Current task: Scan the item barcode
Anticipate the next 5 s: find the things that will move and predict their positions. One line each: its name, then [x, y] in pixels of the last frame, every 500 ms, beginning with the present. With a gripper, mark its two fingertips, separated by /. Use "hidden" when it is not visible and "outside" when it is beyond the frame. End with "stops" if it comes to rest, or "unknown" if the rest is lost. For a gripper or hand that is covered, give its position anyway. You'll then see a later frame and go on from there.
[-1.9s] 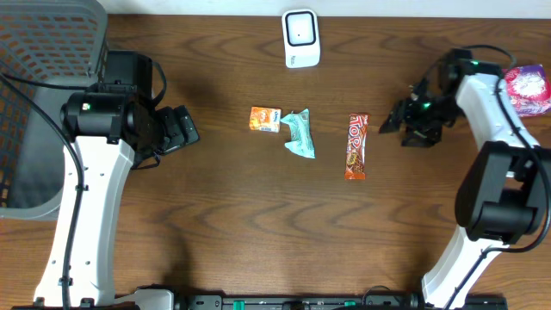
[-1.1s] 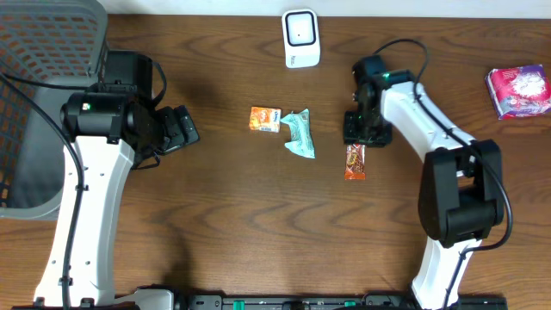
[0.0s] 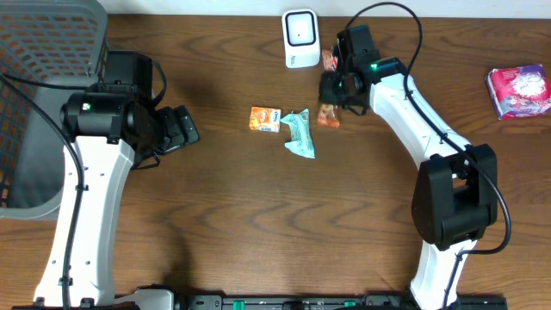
red-orange candy bar: [329, 89] [358, 70] [386, 51] [415, 33] [446, 62] [477, 91] [483, 97] stops
right gripper: [324, 93]/[334, 96] [351, 76]/[361, 80] [379, 59]/[387, 64] [406, 41]/[414, 48] [422, 49]/[425, 62] [438, 57]/[436, 76] [357, 81]/[366, 94] [294, 120]/[303, 131] [282, 132]/[294, 137] [282, 147]/[297, 132] [282, 153]/[303, 110]

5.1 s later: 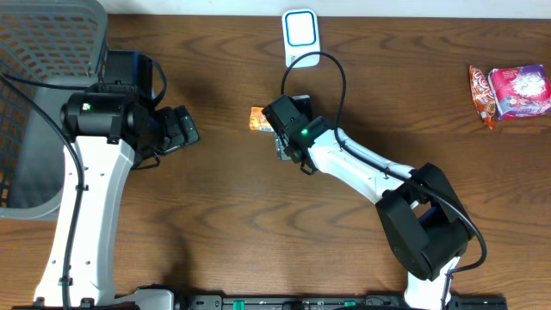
teal snack packet: hidden hidden hidden hidden [304, 122] [311, 127] [319, 132] [320, 133] [328, 147] [333, 147] [341, 146]
right gripper: [282, 153]/[305, 105] [284, 150]/[302, 109] [285, 146]/[300, 113] [287, 142]/[298, 116] [298, 121]/[303, 124] [306, 122]/[308, 128] [312, 126]/[313, 131] [312, 127]/[313, 131] [320, 142]/[323, 146] [331, 140]/[339, 145] [355, 133]/[377, 139]

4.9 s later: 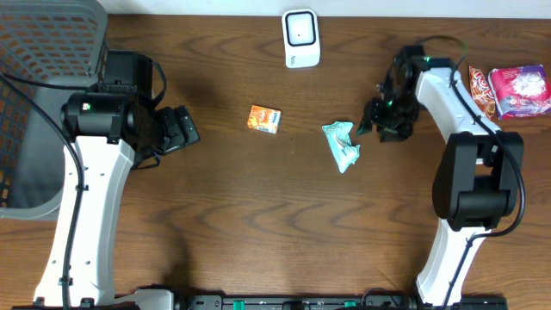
teal snack packet: [341, 146] [341, 146] [341, 146] [342, 145] [340, 142] [335, 137] [340, 146] [340, 146] [337, 140] [323, 110] [307, 86]
right gripper: [358, 133]/[381, 139] [341, 135]/[362, 137] [332, 137]/[350, 138] [334, 141]/[349, 143] [333, 139]/[345, 142] [329, 133]/[339, 137] [331, 146]/[346, 148] [333, 130]/[351, 132] [327, 130]/[343, 131] [317, 102]/[327, 106] [305, 80]/[310, 85]

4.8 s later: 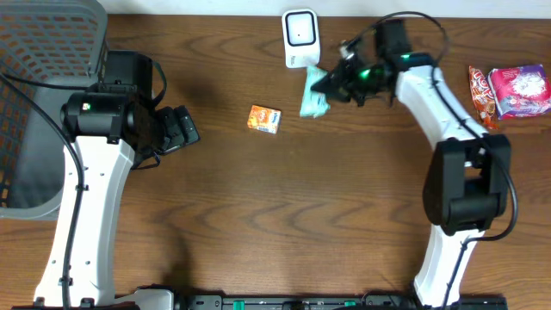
teal snack packet: [314, 92] [297, 77] [279, 62] [293, 25] [299, 25] [355, 35] [424, 53] [473, 93] stops
right gripper: [312, 86]/[317, 91] [295, 72]/[300, 77] [278, 57]/[282, 62] [299, 17]/[302, 27] [300, 22]/[303, 31] [355, 31]/[359, 40] [421, 43]/[430, 53] [448, 70]/[468, 78] [382, 66]/[392, 75] [304, 83]/[320, 91] [260, 97]/[276, 106]

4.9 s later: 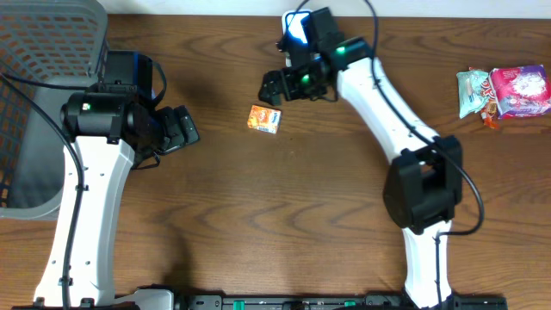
small orange packet: [264, 119] [263, 120] [262, 121] [262, 122] [262, 123] [262, 123] [262, 119] [298, 43] hidden hidden hidden
right gripper: [261, 93]/[275, 102] [259, 115]/[279, 120] [256, 137]/[283, 138] [260, 127]/[281, 130] [264, 110]/[278, 115] [255, 125]/[269, 132] [263, 110]/[269, 125] [294, 43]/[302, 43] [300, 29]/[310, 24] [356, 44]/[368, 43] [427, 63]/[440, 66]

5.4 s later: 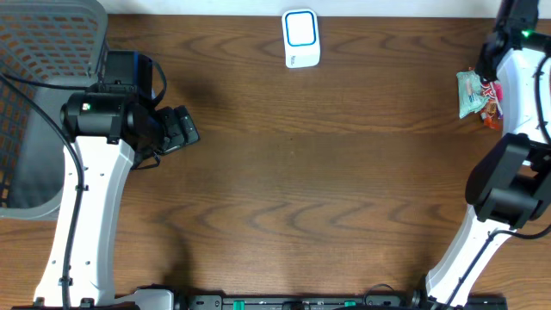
small orange packet: [498, 110] [492, 101] [489, 97] stops
right gripper: [484, 77]/[498, 84] [478, 76]/[496, 86] [485, 72]/[504, 81] [457, 95]/[462, 120] [424, 124]/[419, 155] [420, 124]/[415, 154] stops

